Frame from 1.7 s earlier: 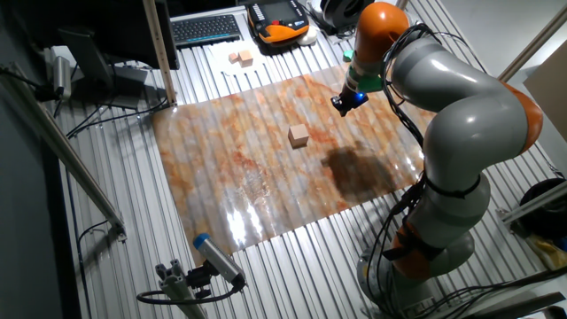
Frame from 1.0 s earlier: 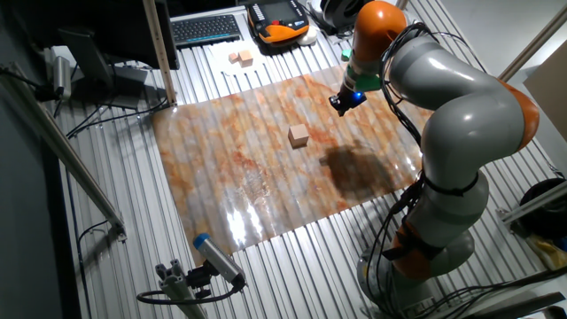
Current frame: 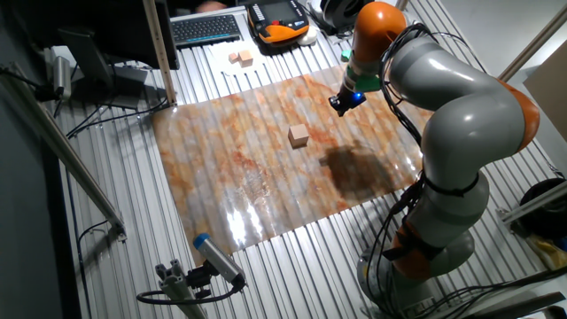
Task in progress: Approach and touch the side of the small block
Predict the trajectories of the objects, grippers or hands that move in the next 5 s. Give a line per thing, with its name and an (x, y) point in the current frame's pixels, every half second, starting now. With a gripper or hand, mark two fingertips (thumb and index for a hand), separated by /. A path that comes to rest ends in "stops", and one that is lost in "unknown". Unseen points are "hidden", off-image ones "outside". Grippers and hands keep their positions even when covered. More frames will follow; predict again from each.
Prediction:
human hand: (218, 5)/(224, 8) outside outside outside outside outside outside outside outside outside (190, 12)/(198, 12)
gripper: (339, 114)/(339, 114) (337, 114)/(337, 114) (331, 114)/(331, 114) (330, 114)/(330, 114) (330, 114)/(330, 114) (330, 114)/(330, 114) (330, 114)/(330, 114) (329, 114)/(329, 114) (328, 113)/(328, 113) (323, 111)/(323, 111) (316, 115)/(316, 115)

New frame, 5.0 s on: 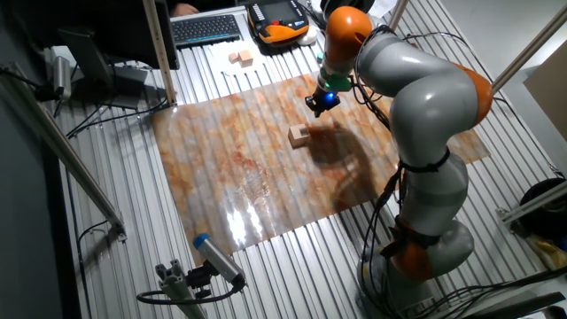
gripper: (316, 115)/(316, 115) (314, 117)/(314, 117) (313, 122)/(313, 122) (313, 121)/(313, 121) (314, 121)/(314, 121) (314, 121)/(314, 121) (314, 121)/(314, 121) (314, 121)/(314, 121) (312, 123)/(312, 123) (307, 133)/(307, 133) (305, 136)/(305, 136)

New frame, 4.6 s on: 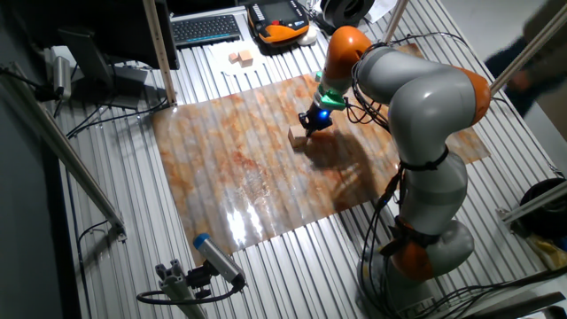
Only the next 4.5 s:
human hand: outside outside outside outside outside outside outside outside (206, 4)/(205, 11) (216, 11)/(219, 19)
gripper: (307, 134)/(307, 134) (305, 138)/(305, 138) (303, 139)/(303, 139) (303, 139)/(303, 139) (302, 140)/(302, 140) (301, 138)/(301, 138) (301, 135)/(301, 135) (301, 135)/(301, 135) (300, 133)/(300, 133) (296, 130)/(296, 130)

